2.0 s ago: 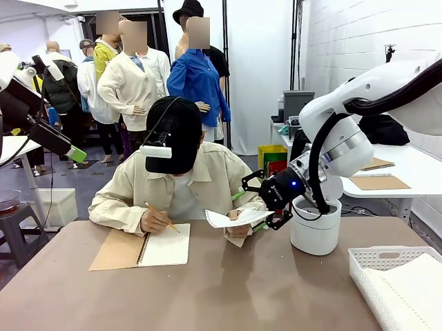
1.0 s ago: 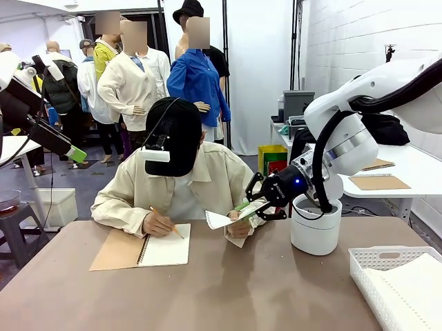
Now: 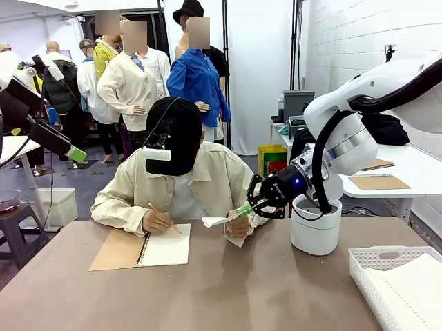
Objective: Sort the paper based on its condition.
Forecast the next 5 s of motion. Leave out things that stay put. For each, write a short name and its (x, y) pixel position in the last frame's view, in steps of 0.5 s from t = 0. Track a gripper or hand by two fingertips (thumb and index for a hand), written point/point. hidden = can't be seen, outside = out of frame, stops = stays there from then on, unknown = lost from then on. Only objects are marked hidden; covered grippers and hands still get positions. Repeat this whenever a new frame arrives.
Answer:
white paper sheet: (234, 214) (234, 214) (253, 204) (297, 212) (347, 224) (394, 246) (404, 272) (409, 289) (411, 294) (413, 297) (415, 299)
orange pencil: (165, 219) (166, 219) (166, 218) (165, 217) (163, 217) (162, 217) (159, 219) (159, 219) (157, 219) (151, 219) (150, 221)
hand on the left: (169, 219)/(173, 224) (171, 220)/(173, 225) (170, 219)/(173, 224) (169, 218)/(172, 223) (167, 218)/(170, 223) (166, 217)/(168, 223) (164, 221)/(166, 226) (164, 220)/(166, 225) (162, 220)/(164, 225) (157, 220)/(158, 226) (156, 222)/(156, 227)
robot's right gripper: (237, 217)/(237, 217) (237, 217)/(237, 217) (246, 202)/(246, 201) (288, 193)/(287, 193) (347, 216)/(346, 216) (390, 240)/(390, 240) (403, 262)/(402, 262) (397, 277)/(397, 277) (399, 276)/(397, 275) (431, 276)/(409, 272) outside/(410, 249)

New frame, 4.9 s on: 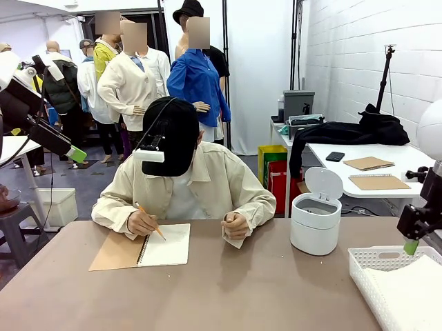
hand on the left: (156, 222)/(157, 228) (154, 221)/(155, 227) (153, 221)/(154, 226) (154, 221)/(156, 226) (160, 221)/(163, 226) (163, 220)/(166, 225) (163, 220)/(167, 224) (162, 221)/(165, 226) (161, 223)/(162, 229) (159, 226)/(159, 232) (157, 226)/(158, 232)
hand on the right: (229, 221)/(222, 223) (229, 221)/(221, 223) (229, 221)/(221, 223) (229, 221)/(221, 223) (229, 221)/(221, 223) (226, 222)/(219, 224) (208, 229)/(203, 234) (195, 236)/(192, 243) (192, 240)/(189, 247) (188, 244)/(186, 252) (188, 245)/(185, 253)
robot's right gripper: outside/(411, 255) (436, 225)/(395, 227) (371, 200)/(343, 206) (293, 185)/(273, 188) (250, 164)/(233, 171) (232, 146)/(217, 154) (232, 134)/(218, 142) (239, 136)/(224, 144) stops

